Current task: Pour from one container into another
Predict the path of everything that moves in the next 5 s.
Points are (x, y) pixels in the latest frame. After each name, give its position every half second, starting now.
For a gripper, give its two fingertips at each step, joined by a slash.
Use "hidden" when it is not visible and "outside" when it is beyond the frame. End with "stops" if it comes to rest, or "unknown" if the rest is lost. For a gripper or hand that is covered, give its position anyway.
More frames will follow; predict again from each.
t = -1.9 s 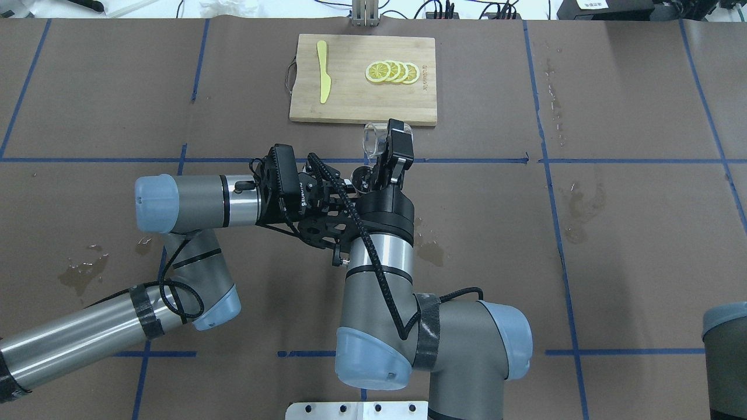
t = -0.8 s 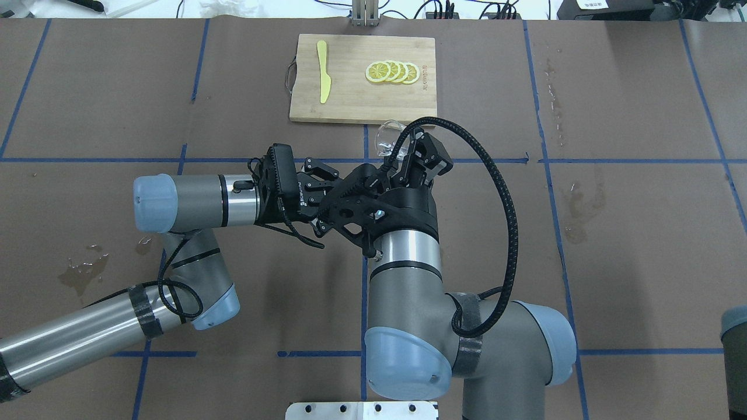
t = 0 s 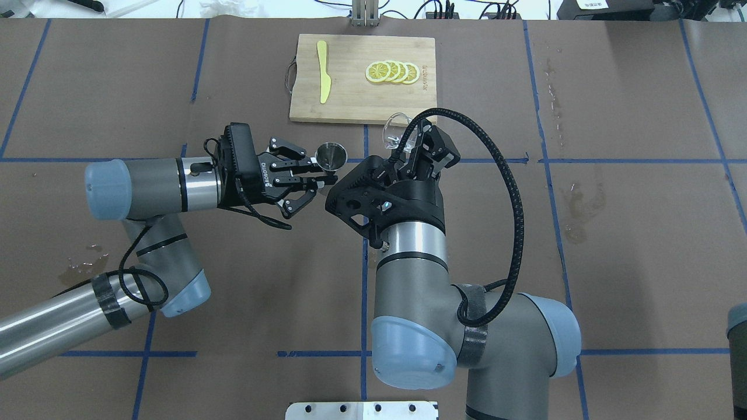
steel jigger: (331, 162) (260, 147) (206, 155) (95, 182) (36, 169) (11, 158) (26, 173) (26, 194) (33, 211) (41, 234) (65, 243)
robot's left gripper: (337, 170)/(339, 180) (275, 147)/(278, 158) (187, 163)/(191, 173) (102, 183)/(107, 193) (35, 165)/(41, 172) (8, 151)/(15, 156) (24, 165)/(30, 169) (24, 189)/(32, 193) (35, 210)/(43, 214) (44, 232)/(53, 235) (72, 242)/(82, 245)

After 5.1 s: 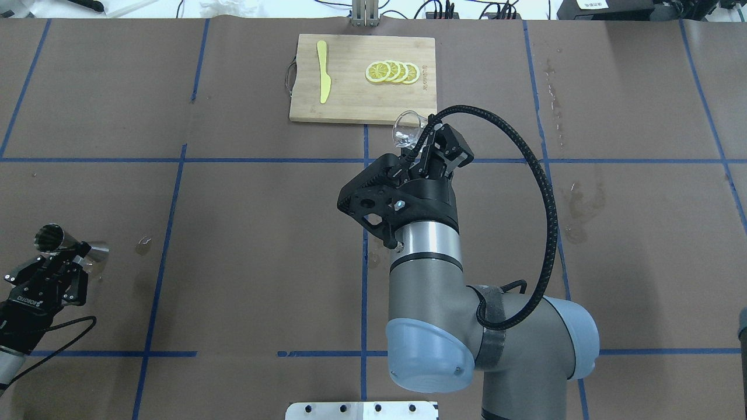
steel jigger: (71, 245) (81, 246) (92, 247) (103, 247) (103, 248) (112, 251) (114, 253) (116, 254) (117, 255) (119, 258) (122, 259)
robot's left gripper: (75, 242)/(85, 245) (85, 244)/(95, 247) (102, 245)/(112, 248) (108, 244)/(117, 247) (105, 245)/(115, 248) (114, 249)/(124, 253) (118, 252)/(127, 257) (120, 252)/(129, 257) (122, 255)/(131, 260) stops

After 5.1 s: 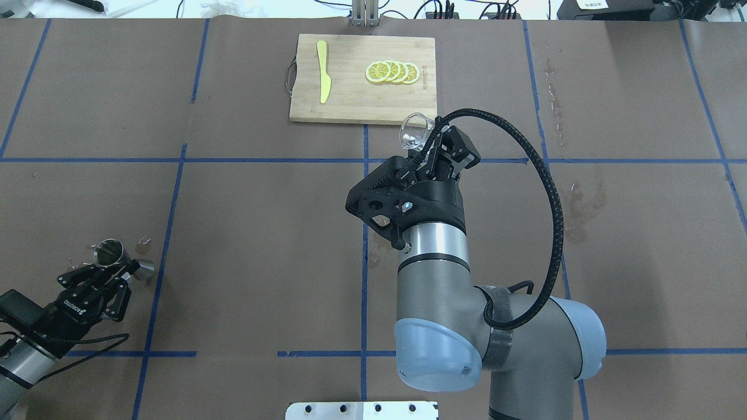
robot's left gripper: (128, 259)/(136, 263) (129, 259)/(137, 264) (130, 256)/(138, 261) (130, 256)/(138, 261) (130, 256)/(138, 261) (132, 258)/(140, 263) (132, 259)/(140, 264) (131, 258)/(140, 265) (130, 258)/(141, 265) (127, 257)/(142, 267) (112, 254)/(146, 275)

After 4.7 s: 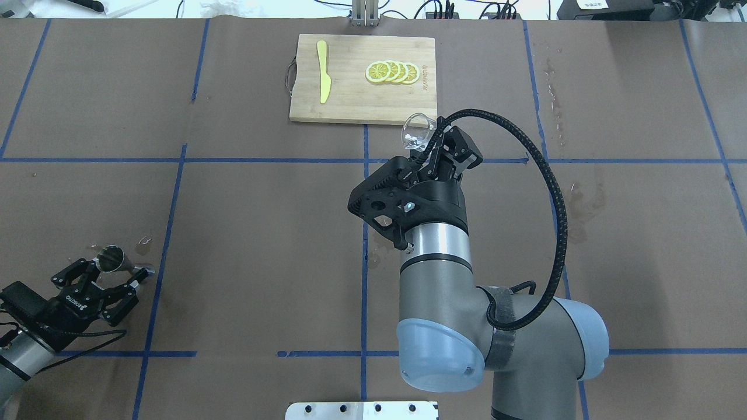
robot's left gripper: (121, 255)/(145, 271) (111, 252)/(145, 274) (105, 244)/(140, 265) (88, 237)/(124, 258) (55, 220)/(91, 247) (31, 174)/(69, 212) (0, 134)/(38, 172) outside outside outside outside

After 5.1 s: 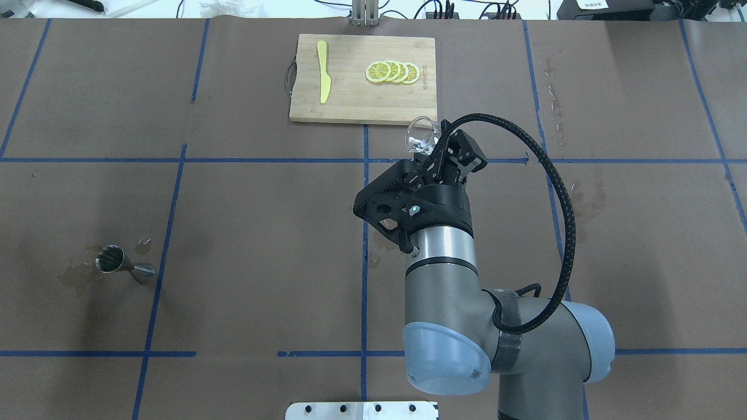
small clear glass cup: (423, 136) (423, 136) (426, 137) (451, 151) (497, 176) (534, 189) (560, 209) (572, 217) (576, 219) stops
robot's right gripper: (422, 140)/(446, 122) (422, 140)/(446, 122) (424, 142)/(451, 125) (447, 157)/(476, 144) (484, 173)/(512, 163) (524, 189)/(551, 184) (543, 203)/(567, 199) (560, 210)/(583, 207) (562, 214)/(584, 211) stops

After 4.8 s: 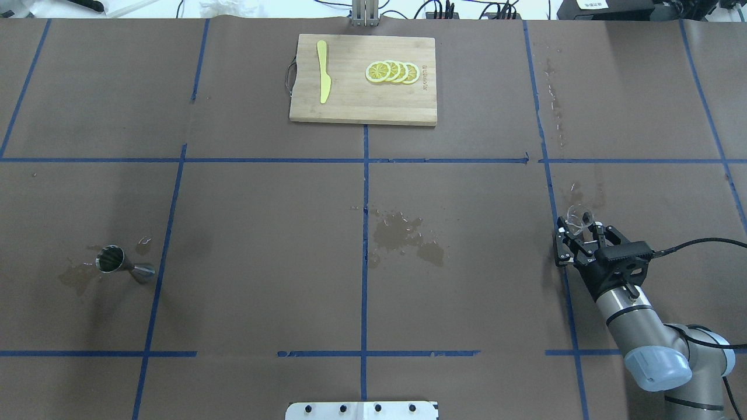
robot's right gripper: (560, 217)/(583, 213) (556, 219)/(589, 214) (553, 220)/(595, 214) (568, 214)/(613, 206) (577, 194)/(621, 187) (643, 135)/(687, 126) outside outside outside outside outside

